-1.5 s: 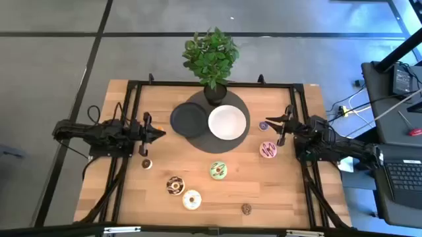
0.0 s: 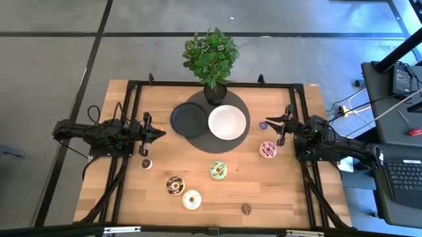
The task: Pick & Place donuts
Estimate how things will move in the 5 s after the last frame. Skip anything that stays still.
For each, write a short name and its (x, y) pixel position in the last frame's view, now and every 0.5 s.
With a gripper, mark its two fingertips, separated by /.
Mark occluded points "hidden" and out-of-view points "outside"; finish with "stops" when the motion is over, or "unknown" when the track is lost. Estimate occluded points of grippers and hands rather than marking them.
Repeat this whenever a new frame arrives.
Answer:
robot's right gripper: (265, 121)/(266, 119) (265, 121)/(266, 119) (265, 121)/(266, 119) (265, 121)/(266, 119) (265, 121)/(266, 119) (265, 121)/(266, 119) (268, 123)/(268, 121) (261, 130)/(260, 127) (255, 130)/(255, 125) (256, 125)/(260, 117) (260, 127)/(265, 121)

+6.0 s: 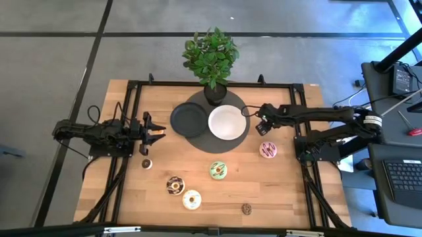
small purple donut: hidden hidden hidden hidden (243, 113) (231, 117) stops
robot's right gripper: (264, 124)/(270, 120) (264, 125)/(270, 121) (265, 125)/(268, 123) (266, 124)/(267, 123) (241, 110)/(242, 109) (231, 116)/(231, 115) (229, 117)/(229, 116) (229, 116)/(230, 116) (229, 117)/(231, 116) (232, 122)/(234, 118) (238, 148)/(238, 143)

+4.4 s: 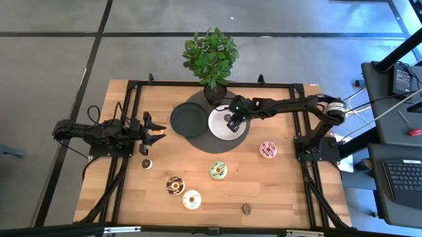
small orange donut: (158, 130) (158, 130) (158, 130) (158, 130) (158, 130) (158, 130) (158, 130) (158, 130) (158, 130) (158, 130) (172, 127)
robot's left gripper: (166, 129)/(166, 135) (166, 129)/(166, 135) (166, 129)/(166, 135) (166, 128)/(166, 134) (166, 123)/(166, 129) (158, 123)/(160, 127) (152, 127)/(157, 129) (152, 127)/(156, 129) (152, 128)/(157, 130) (157, 129)/(159, 130) (174, 123)/(174, 123)
robot's right gripper: (231, 120)/(234, 116) (237, 144)/(238, 139) (247, 155)/(248, 150) (251, 153)/(254, 149) (251, 152)/(253, 147) (247, 146)/(249, 142) (244, 140)/(246, 135) (244, 139)/(246, 134) (244, 139)/(246, 134) (244, 139)/(246, 134) (229, 135)/(230, 131)

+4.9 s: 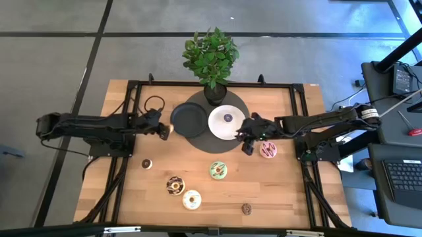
small orange donut: (169, 128) (184, 120) (195, 118) (201, 119) (202, 120) (206, 123) (216, 126) (221, 130) stops
robot's left gripper: (168, 127)/(168, 127) (186, 117)/(186, 117) (196, 117)/(196, 117) (201, 120)/(201, 120) (200, 119)/(200, 120) (194, 116)/(197, 119) (181, 112)/(185, 115) stops
robot's right gripper: (234, 136)/(236, 132) (214, 134)/(216, 125) (202, 132)/(204, 123) (202, 125)/(204, 119) (203, 123)/(203, 122) (204, 124)/(204, 123) (223, 128)/(223, 127) (223, 132)/(223, 132) (223, 129)/(224, 129) stops

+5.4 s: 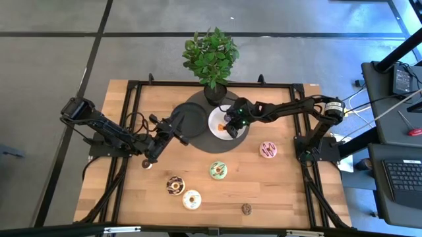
robot's left gripper: (180, 112)/(185, 115) (180, 112)/(185, 115) (181, 112)/(185, 115) (181, 112)/(185, 115) (181, 113)/(185, 116) (181, 113)/(185, 116) (181, 113)/(185, 116) (181, 113)/(185, 115) (181, 113)/(185, 116) (176, 122)/(180, 125) (193, 168)/(192, 173)
robot's right gripper: (224, 129)/(224, 128) (223, 129)/(224, 128) (223, 130)/(224, 129) (223, 131)/(225, 128) (222, 129)/(225, 125) (225, 128)/(227, 124) (225, 128)/(227, 124) (225, 127)/(228, 123) (228, 123)/(230, 119) (242, 119)/(245, 115) (241, 121)/(244, 116)

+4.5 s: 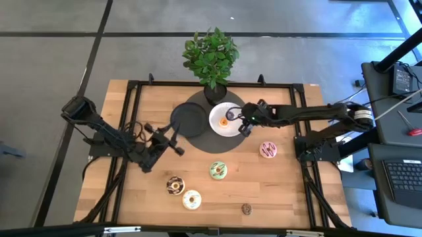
robot's left gripper: (176, 122)/(180, 125) (193, 168)/(192, 173) (180, 167)/(181, 171) (153, 159)/(155, 162) (146, 156)/(149, 159) (144, 157)/(146, 160) (143, 159)/(145, 162) (142, 161)/(143, 164) (140, 162)/(140, 166) (143, 166)/(142, 169) (146, 168)/(145, 172)

